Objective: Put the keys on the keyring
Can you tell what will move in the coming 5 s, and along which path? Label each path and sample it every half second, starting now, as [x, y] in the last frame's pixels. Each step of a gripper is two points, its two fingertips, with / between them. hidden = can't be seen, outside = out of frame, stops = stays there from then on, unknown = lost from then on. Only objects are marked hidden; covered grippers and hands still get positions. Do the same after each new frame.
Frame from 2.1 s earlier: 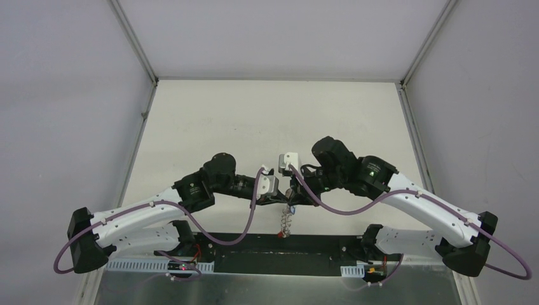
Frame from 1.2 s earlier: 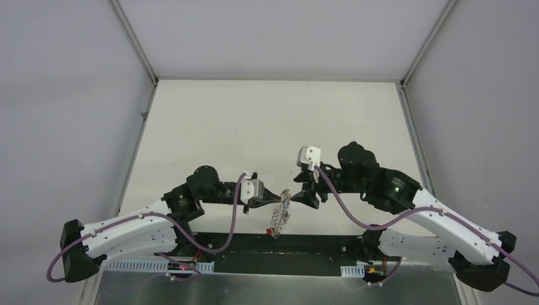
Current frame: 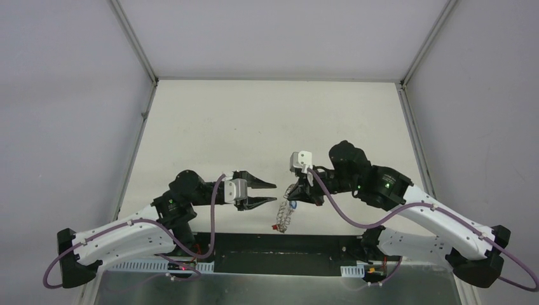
robot's left gripper: [277, 187]/[277, 195] [280, 191]/[281, 199] [288, 193]/[288, 199] [291, 196]/[291, 200] [288, 199]/[288, 200] [289, 199]/[289, 202] [290, 196]/[289, 198] [289, 197]/[289, 197] stops
robot's right gripper: [287, 197]/[287, 197] [290, 199]/[290, 199] [289, 199]/[289, 199] [289, 198]/[289, 198] [289, 198]/[289, 198] [289, 199]/[289, 199] [288, 198]/[288, 198] [288, 201]/[289, 190] [293, 201]/[294, 185] [291, 199]/[291, 191] [290, 195]/[290, 195]

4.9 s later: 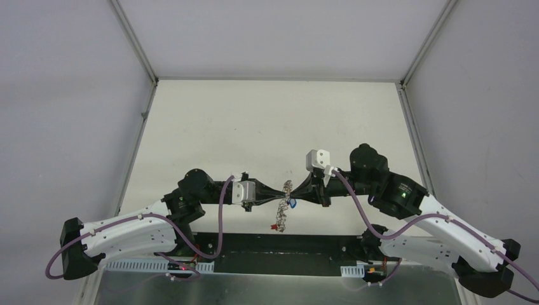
robot's right gripper: [290, 194]/[290, 194] [291, 197]/[291, 197] [290, 206]/[290, 193] [288, 199]/[288, 194] [286, 195]/[286, 195] [290, 197]/[290, 197] [293, 197]/[293, 197] [291, 198]/[291, 198] [290, 198]/[290, 198] [289, 200]/[290, 192] [295, 196]/[296, 180]

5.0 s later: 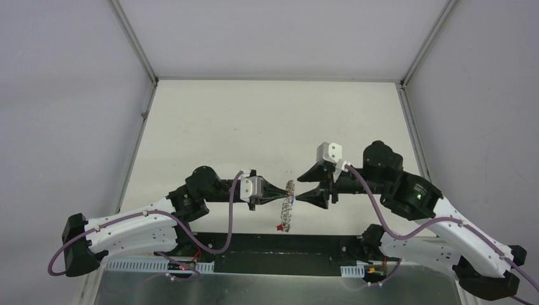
robot's left gripper: [289, 193]/[289, 193] [287, 189]/[287, 189] [286, 188]/[286, 188] [286, 189]/[286, 189] [287, 191]/[287, 191] [288, 192]/[288, 192] [288, 192]/[288, 192] [288, 192]/[288, 192] [285, 183]/[285, 193] [292, 192]/[292, 198] [296, 199]/[296, 199]
robot's right gripper: [295, 196]/[296, 180] [296, 188]/[296, 184] [293, 189]/[293, 188] [293, 190]/[293, 190] [291, 194]/[294, 177] [297, 200]/[297, 179] [288, 195]/[288, 189] [288, 192]/[288, 192] [292, 195]/[292, 195] [295, 199]/[295, 199] [295, 199]/[295, 199]

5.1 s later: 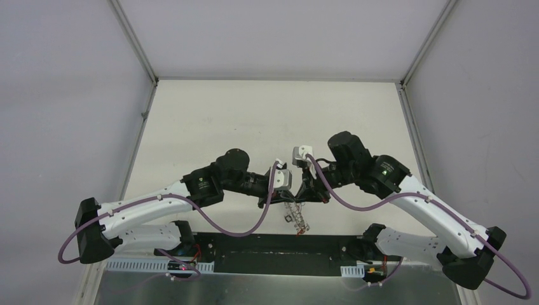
metal keyring disc with tagged keys: [294, 211] [292, 210] [291, 209] [287, 204] [288, 207] [292, 207] [294, 207] [293, 207] [290, 208] [288, 208] [289, 201]
robot's left gripper: [296, 199]/[296, 199] [294, 199]/[294, 199] [289, 193]/[289, 193] [289, 191]/[289, 191] [287, 189]/[287, 193] [288, 183]/[289, 195] [294, 197]/[294, 201] [297, 196]/[297, 197] [296, 197]/[296, 197] [290, 194]/[290, 194] [290, 190]/[290, 190]
robot's right gripper: [295, 199]/[295, 199] [294, 198]/[295, 186] [296, 200]/[296, 188] [290, 193]/[290, 191] [290, 193]/[290, 193] [293, 194]/[293, 194] [296, 196]/[296, 196] [296, 196]/[296, 196] [295, 200]/[296, 185] [298, 195]/[298, 186] [293, 193]/[293, 190]

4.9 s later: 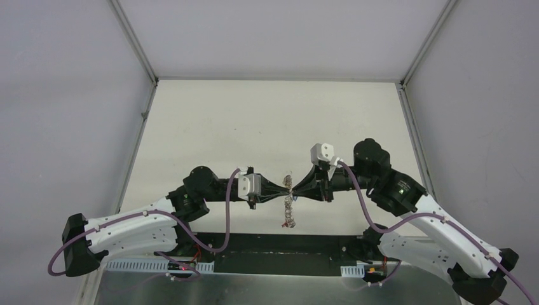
metal keyring disc with tagged keys: [289, 201] [287, 201] [287, 201] [286, 202] [285, 203] [284, 201] [284, 199] [297, 187] [292, 192] [272, 197] [264, 199]
robot's left gripper: [290, 191]/[290, 191] [289, 190]/[289, 190] [289, 190]/[289, 190] [288, 191]/[288, 191] [289, 191]/[289, 191] [287, 189]/[287, 189] [285, 187]/[285, 187] [301, 176]/[301, 176] [292, 181]/[292, 181] [266, 180]/[269, 185] [250, 165]/[268, 180]
robot's right gripper: [292, 192]/[292, 190] [296, 192]/[296, 190] [296, 191]/[296, 191] [295, 192]/[295, 192] [292, 194]/[293, 188] [296, 204]/[299, 175] [295, 203]/[299, 174] [299, 201]/[303, 171] [299, 203]/[305, 174] [296, 202]/[302, 174] [293, 183]/[306, 165]

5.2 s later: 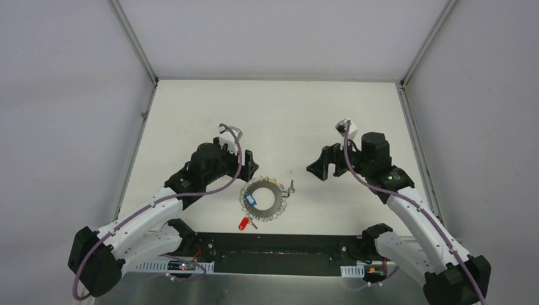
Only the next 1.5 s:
robot's left gripper: [239, 154]/[258, 163] [205, 142]/[227, 144] [195, 146]/[216, 148] [192, 144]/[214, 147]
robot's right gripper: [307, 167]/[324, 158] [343, 159]/[366, 161] [348, 151]/[371, 154] [348, 147]/[371, 150]

